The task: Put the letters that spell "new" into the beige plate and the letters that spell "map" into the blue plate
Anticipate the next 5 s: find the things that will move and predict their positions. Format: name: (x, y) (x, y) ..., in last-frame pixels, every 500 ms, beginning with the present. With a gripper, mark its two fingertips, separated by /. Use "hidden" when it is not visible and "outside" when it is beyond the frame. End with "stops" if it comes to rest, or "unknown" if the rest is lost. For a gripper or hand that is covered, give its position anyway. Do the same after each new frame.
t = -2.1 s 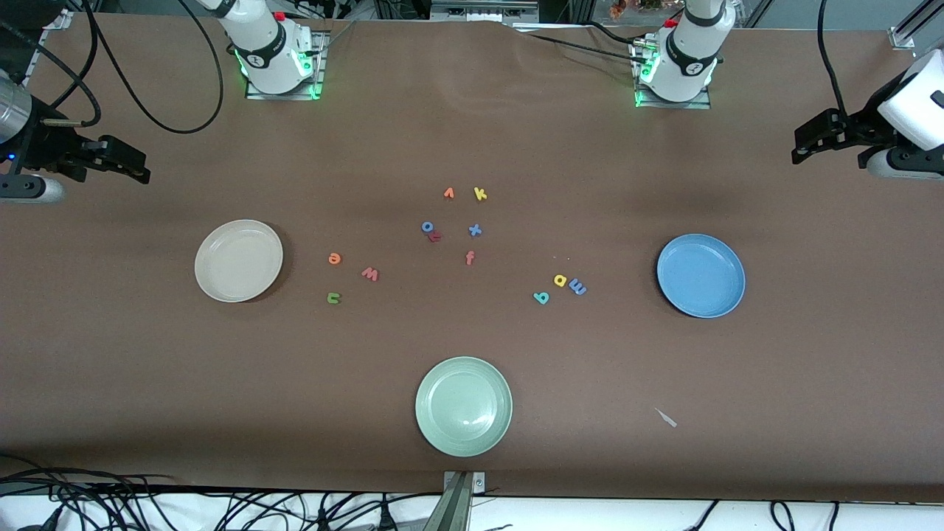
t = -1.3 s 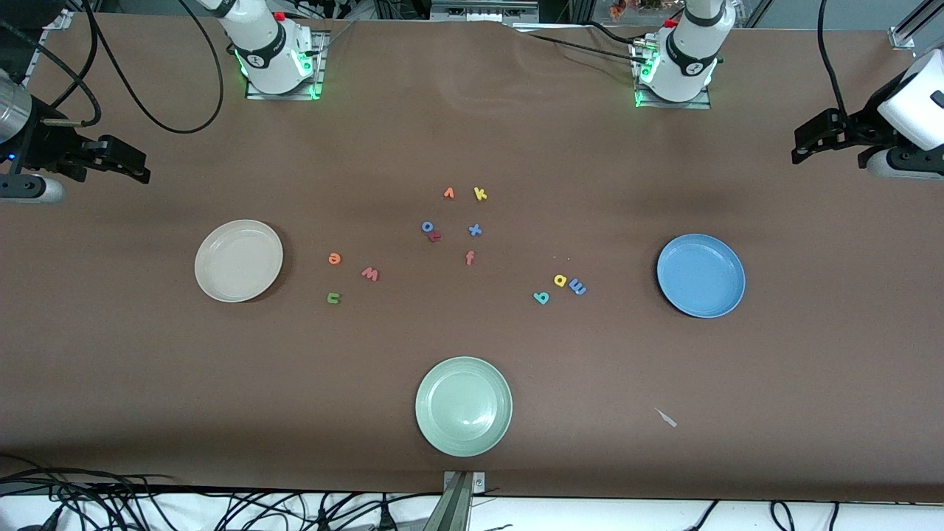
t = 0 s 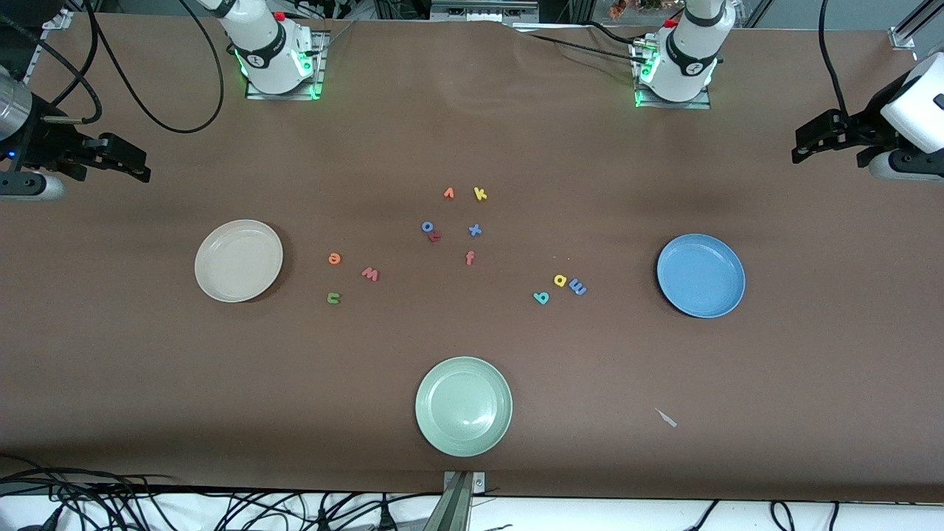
robot's left gripper: (795, 157)/(855, 160) (795, 157)/(854, 160) (796, 157)/(855, 161) (808, 159)/(867, 161) (812, 159)/(871, 160) (812, 159)/(871, 160) (812, 159)/(871, 160) (812, 160)/(871, 161) (811, 165)/(870, 166) (799, 177)/(857, 179) (734, 202)/(784, 207)

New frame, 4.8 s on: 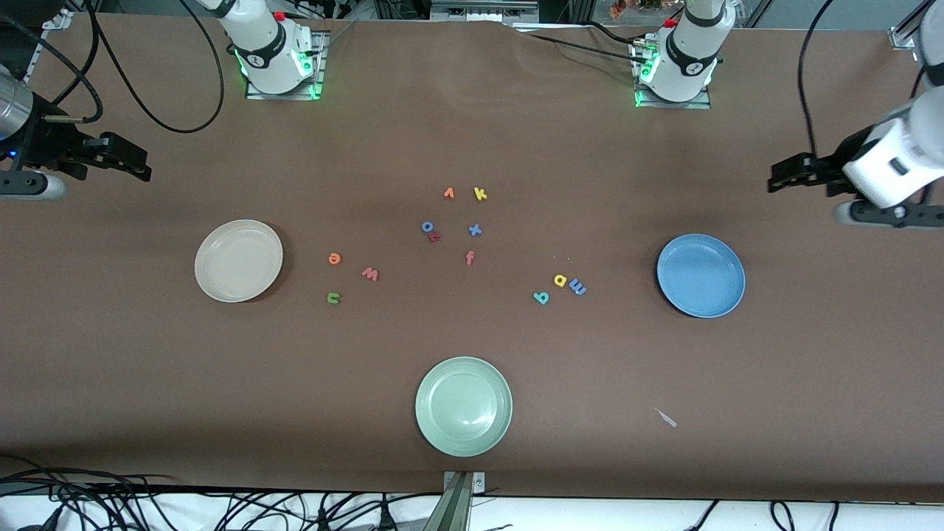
robot's left gripper: (773, 185)/(826, 189) (677, 225)/(724, 231) (621, 249)/(663, 258) (581, 253)/(619, 269) (570, 263)/(603, 281) (565, 266)/(596, 284) (569, 276)/(595, 291) (567, 279)/(593, 294) (575, 287)/(590, 295) (594, 288)/(609, 296) (665, 275)/(683, 282)
robot's right gripper: (89, 175)/(147, 176) (102, 177)/(159, 176) (152, 202)/(205, 199) (222, 244)/(269, 240) (263, 262)/(304, 264) (301, 259)/(338, 265) (316, 258)/(351, 264) (321, 259)/(349, 263) (326, 258)/(343, 261) (328, 259)/(339, 260) (324, 259)/(335, 261)

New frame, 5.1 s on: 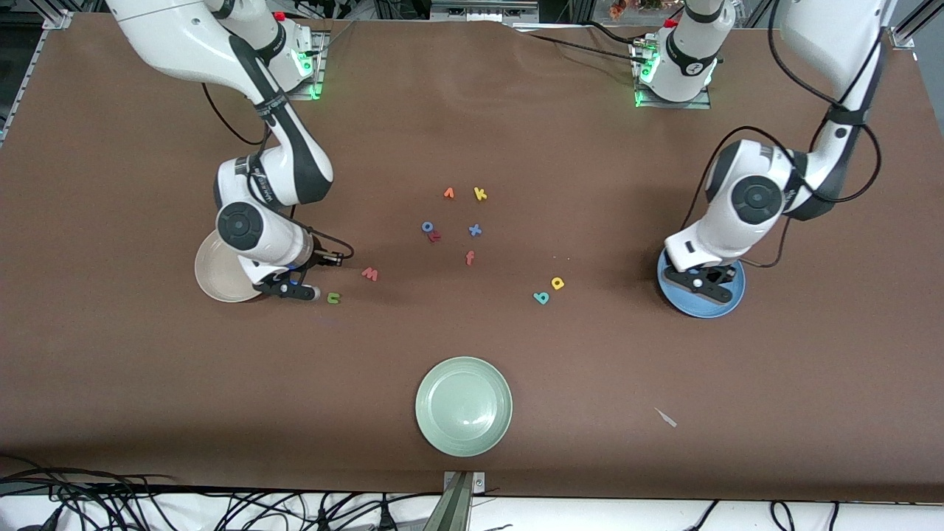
yellow letter a: (558, 283) (558, 283) (558, 283) hidden hidden hidden hidden hidden hidden (708, 273) (708, 273)
robot's left gripper: (677, 272)/(694, 279) (684, 259)/(711, 271) (629, 254)/(661, 269) (553, 262)/(583, 280) (545, 274)/(574, 291) (546, 273)/(571, 289) (555, 280)/(566, 287) (580, 288)/(591, 294) (681, 270)/(692, 276) (709, 263)/(724, 271) (689, 261)/(718, 278)
robot's right gripper: (320, 260)/(331, 262) (275, 267)/(286, 267) (241, 264)/(257, 264) (243, 267)/(281, 268) (275, 278)/(313, 283) (307, 288)/(343, 297) (316, 289)/(349, 298) (322, 292)/(344, 297) stops

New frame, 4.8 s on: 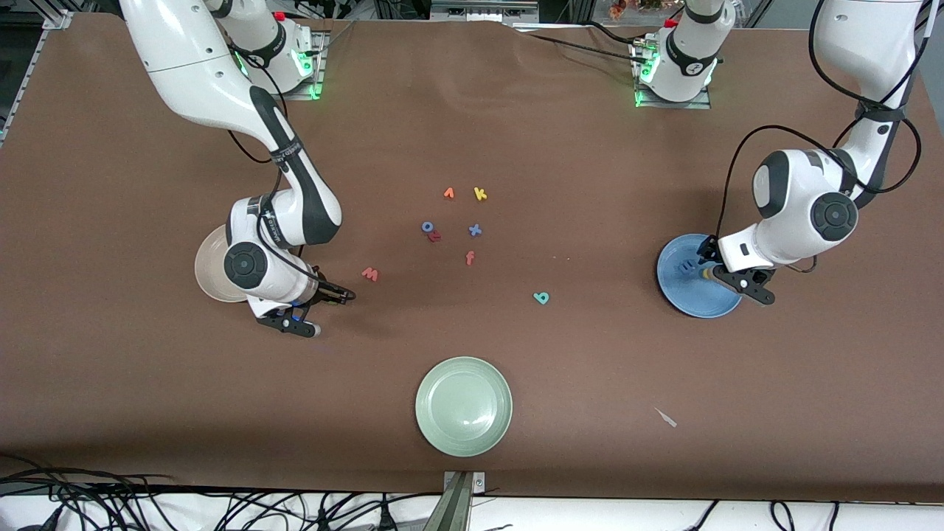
teal letter p: (541, 296) (541, 296) hidden hidden hidden hidden hidden hidden hidden hidden (696, 285)
robot's left gripper: (703, 261)/(729, 275) (625, 267)/(654, 283) (534, 273)/(563, 287) (532, 282)/(560, 296) (529, 281)/(555, 295) (540, 290)/(554, 297) (542, 292)/(552, 297) (545, 295)/(554, 300) (615, 301)/(624, 306) (694, 271)/(703, 275) (706, 267)/(715, 271)
robot's right gripper: (328, 295)/(338, 298) (328, 295)/(339, 298) (308, 285)/(319, 287) (262, 267)/(273, 267) (245, 262)/(261, 260) (250, 269)/(289, 259) (307, 266)/(344, 249) (341, 272)/(373, 249) (351, 278)/(378, 252) (360, 276)/(379, 255) (364, 274)/(374, 263)

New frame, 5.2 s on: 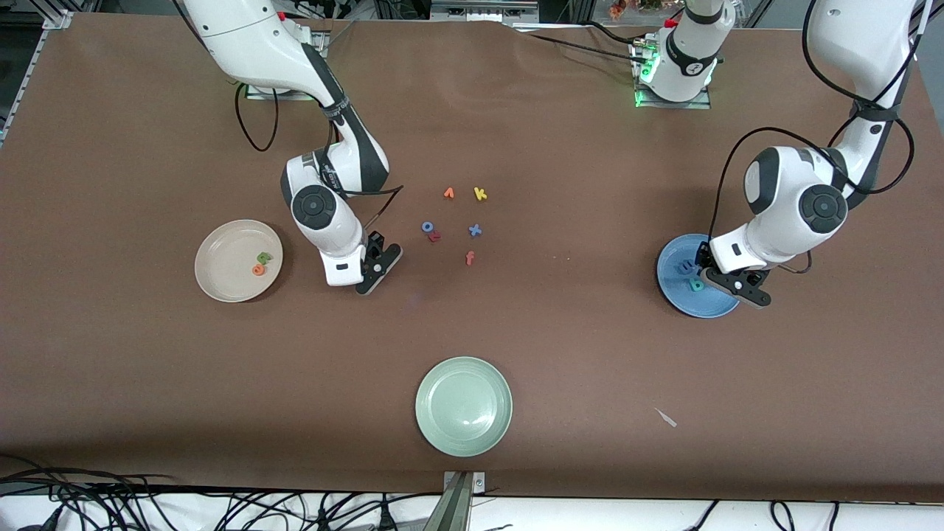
robot's left gripper: (702, 271)/(718, 279) (695, 270)/(730, 288) (720, 258)/(763, 277) (761, 196)/(815, 209) (800, 151)/(863, 156) (798, 169)/(859, 172) stops
robot's right gripper: (366, 274)/(373, 266) (351, 277)/(359, 269) (273, 268)/(282, 262) (232, 265)/(250, 256) (228, 263)/(269, 251) (222, 246)/(269, 240) (198, 228)/(248, 220) (144, 203)/(198, 196) (101, 188)/(157, 184) stops

